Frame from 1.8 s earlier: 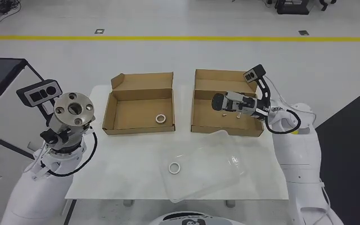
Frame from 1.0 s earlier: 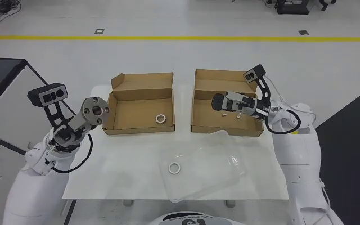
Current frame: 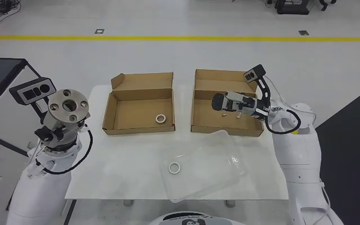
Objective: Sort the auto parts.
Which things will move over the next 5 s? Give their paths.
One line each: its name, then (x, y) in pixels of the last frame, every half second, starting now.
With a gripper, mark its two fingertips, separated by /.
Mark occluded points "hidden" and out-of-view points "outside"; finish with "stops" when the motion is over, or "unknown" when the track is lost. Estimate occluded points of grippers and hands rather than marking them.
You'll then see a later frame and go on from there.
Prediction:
metal flange: (68, 106) (68, 106) (69, 106) (89, 100) (121, 90) (153, 81) (157, 88) (152, 89) (151, 103) (147, 110) hidden
robot's left gripper: (74, 102)/(64, 107) (74, 102)/(64, 107) (74, 102)/(64, 107) (110, 100)/(105, 104) (141, 94)/(140, 96) (151, 79)/(153, 81) (155, 87)/(158, 89) (150, 89)/(153, 90) (149, 102)/(152, 103) (144, 109)/(147, 110) (142, 113)/(145, 114)

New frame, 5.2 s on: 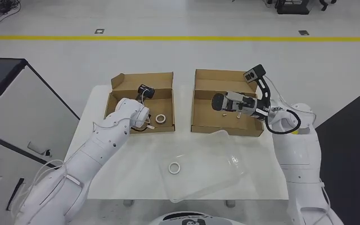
robot's left gripper: (141, 112)/(145, 115) (127, 101)/(153, 113) (128, 101)/(155, 115) (128, 105)/(155, 120) (139, 114)/(167, 137) (155, 129)/(175, 162) (165, 135)/(181, 170) (170, 145)/(182, 175) (177, 152)/(187, 177) (178, 151)/(188, 176) (175, 155)/(183, 175)

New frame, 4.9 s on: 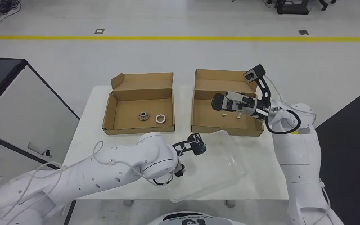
white ring: hidden hidden hidden hidden (179, 178) (179, 178) (179, 178) (178, 177) (179, 174) (180, 169) (175, 156)
robot's left gripper: (176, 154)/(184, 175) (171, 156)/(178, 173) (171, 158)/(176, 172) (173, 161)/(179, 177) (176, 165)/(180, 184) (174, 165)/(178, 181) (175, 170)/(177, 179) (175, 168)/(178, 180) (176, 172)/(176, 172) (178, 165)/(179, 166) (172, 151)/(172, 152)

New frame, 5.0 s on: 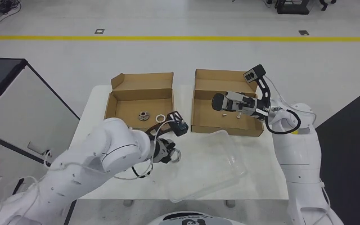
white ring: (175, 156) (169, 150) (161, 146) (145, 143) (123, 137) (81, 137) (63, 135) (73, 125) (85, 121) (43, 115) (62, 118)
robot's left gripper: (172, 151)/(172, 152) (166, 146)/(167, 146) (165, 143)/(165, 143) (152, 143)/(152, 144) (136, 127)/(136, 127) (95, 138)/(94, 138) (79, 135)/(77, 135) (91, 123)/(90, 124) (98, 120)/(97, 120) (61, 115)/(60, 115) (67, 116)/(66, 116)

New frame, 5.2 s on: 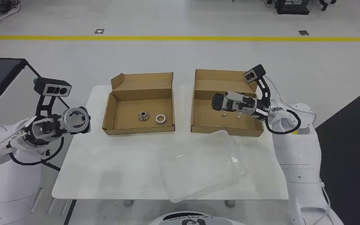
white ring: (76, 120) (70, 124) (66, 127) (66, 127) (66, 127) (75, 121) (95, 108) (115, 95) (134, 91) (145, 95) (141, 95)
robot's left gripper: (89, 119)/(88, 119) (94, 121)/(93, 121) (81, 125)/(80, 125) (81, 125)/(80, 125) (81, 125)/(80, 125) (81, 125)/(80, 125) (112, 115)/(111, 115) (125, 96)/(125, 96) (138, 91)/(138, 91) (146, 99)/(146, 99) (141, 96)/(141, 96)

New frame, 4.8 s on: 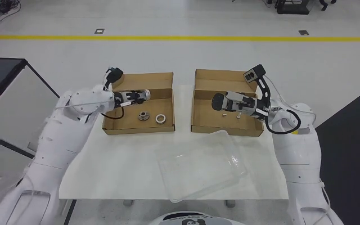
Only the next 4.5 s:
white ring: (146, 94) (134, 96) (128, 106) (127, 112) (127, 114) stops
robot's left gripper: (144, 97)/(145, 97) (131, 97)/(132, 97) (126, 107)/(126, 107) (123, 112)/(124, 113) (124, 116)/(125, 116) (116, 113)/(134, 113) (122, 108)/(141, 108) (118, 106)/(128, 108) (93, 108)/(90, 112) (93, 108)/(89, 112)

